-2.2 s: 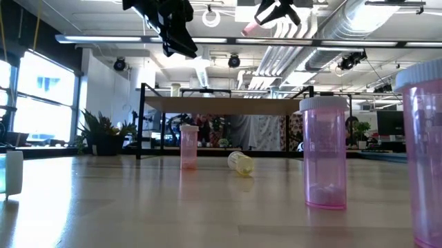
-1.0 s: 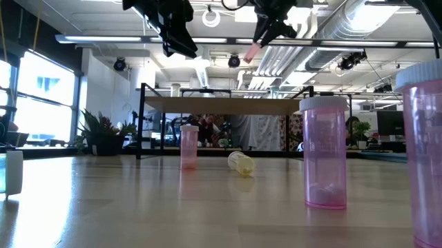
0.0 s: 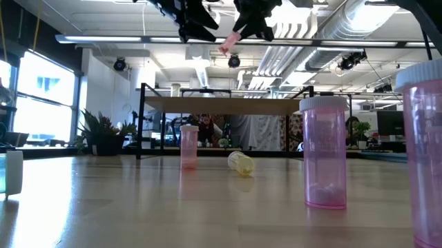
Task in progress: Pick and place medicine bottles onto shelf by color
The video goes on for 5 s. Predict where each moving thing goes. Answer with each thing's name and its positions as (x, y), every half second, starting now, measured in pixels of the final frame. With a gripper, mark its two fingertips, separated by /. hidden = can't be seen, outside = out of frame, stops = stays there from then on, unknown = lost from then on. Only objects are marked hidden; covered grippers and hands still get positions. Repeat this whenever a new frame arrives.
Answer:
salmon-pink pill bottle: (229, 43) (226, 37) (222, 32) (222, 32) (222, 32) (220, 36) (224, 33) (233, 32) (230, 30) stops
robot's left gripper: (215, 39)/(217, 29) (219, 40)/(223, 29) (223, 39)/(226, 31) (225, 35)/(226, 31) (225, 34)/(226, 30) (223, 38)/(225, 35) (226, 34)/(229, 31) (236, 31)/(240, 27) (230, 30)/(233, 26) stops
robot's right gripper: (235, 32)/(237, 38) (227, 20)/(229, 28) (228, 21)/(231, 29) (229, 22)/(231, 30) (228, 22)/(231, 31) (234, 11)/(238, 22) (242, 17)/(246, 27) (242, 17)/(245, 26) (233, 7)/(238, 20) (226, 14)/(232, 27) (225, 16)/(233, 28)

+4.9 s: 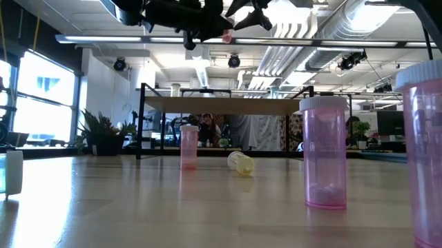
salmon-pink pill bottle: (228, 31) (228, 31) (228, 31) (229, 31) (236, 28) (252, 21) (255, 43) (246, 70) (246, 83) (249, 92) (249, 95)
robot's left gripper: (228, 30)/(232, 26) (229, 27)/(232, 24) (229, 28)/(232, 24) (230, 28)/(236, 21) (224, 28)/(232, 18) (218, 20)/(226, 10) (217, 23)/(226, 13) stops
robot's right gripper: (226, 17)/(233, 29) (224, 15)/(231, 27) (225, 20)/(229, 26) (225, 20)/(229, 26) (232, 21)/(235, 26) (255, 8)/(258, 13) (248, 42)/(252, 47) (238, 58)/(241, 62) (243, 73)/(247, 75) (244, 85)/(248, 87) (244, 89)/(247, 90)

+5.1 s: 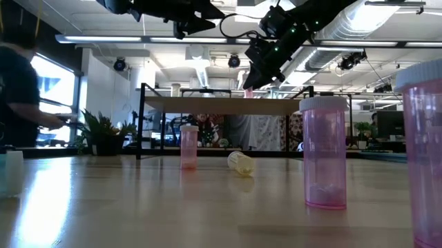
robot's left gripper: (215, 24)/(224, 16) (215, 24)/(224, 16) (215, 24)/(224, 16) (215, 30)/(224, 23) (208, 27)/(216, 21) (205, 23)/(210, 14) (198, 6)/outside outside outside outside outside
robot's right gripper: (244, 89)/(248, 91) (245, 90)/(249, 93) (243, 87)/(249, 90) (251, 70)/(257, 75) (263, 48)/(270, 56) (292, 41)/(299, 51) (349, 45)/(350, 52) (390, 48)/(383, 60) (388, 30)/(374, 56) (385, 10)/(362, 39) (400, 48)/(361, 74)

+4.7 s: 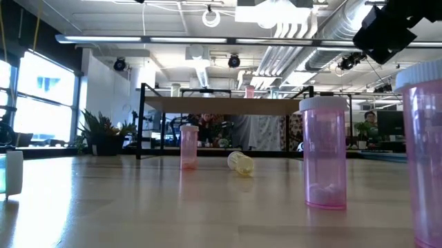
purple pill bottle: (325, 152) (325, 152) (325, 152) (325, 152) (325, 152) (325, 152) (324, 152) (302, 136) (264, 108) (234, 67) (217, 50)
robot's left gripper: outside outside outside outside outside outside outside outside (172, 18)/outside (167, 21)/outside (165, 33)/(160, 9)
robot's right gripper: (386, 17)/(360, 48) (401, 63)/(358, 87) (395, 110)/(347, 127) (366, 124)/(321, 139) (356, 132)/(309, 145) (346, 146)/(295, 155) (338, 159)/(303, 164) (318, 157)/(301, 162) (260, 108)/(255, 117) (226, 63)/(227, 74) (213, 51)/(215, 59)

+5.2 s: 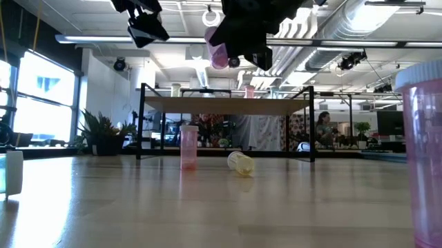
purple pill bottle: (217, 48) (222, 49) (224, 48) (221, 46) (218, 43) (218, 43) (218, 48) (218, 54) (223, 61) (222, 63) (212, 58)
robot's left gripper: (169, 41)/(162, 18) (203, 50)/(199, 25) (219, 56)/(219, 29) (220, 53)/(219, 31) (218, 46)/(217, 35) (219, 46)/(217, 35) (219, 48)/(218, 37) (218, 58)/(218, 48) (219, 70)/(220, 63) (220, 62)/(222, 59) (207, 51)/(209, 50)
robot's right gripper: (213, 46)/(216, 56) (218, 49)/(220, 59) (220, 47)/(222, 58) (215, 42)/(217, 53) (214, 41)/(216, 52) (214, 41)/(216, 52) (219, 39)/(223, 60) (222, 26)/(227, 47) (230, 16)/(237, 32) (244, 27)/(252, 38) (256, 35)/(263, 43)

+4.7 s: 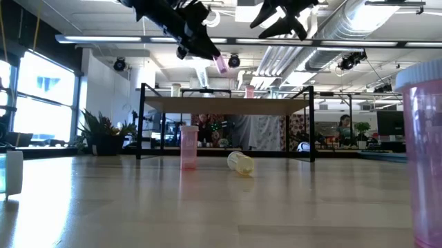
purple pill bottle: (219, 61) (207, 57) (207, 67) (210, 81) (211, 90) (211, 93) stops
robot's left gripper: (216, 57)/(218, 55) (202, 51)/(204, 50) (203, 46)/(205, 44) (209, 70)/(212, 68) (209, 84)/(212, 82) (208, 86)/(211, 84) (209, 90)/(212, 89) (209, 90)/(212, 89) (208, 89)/(214, 87) (208, 75)/(215, 73) (210, 63)/(215, 57)
robot's right gripper: (251, 28)/(258, 38) (258, 40)/(266, 48) (261, 44)/(269, 51) stops

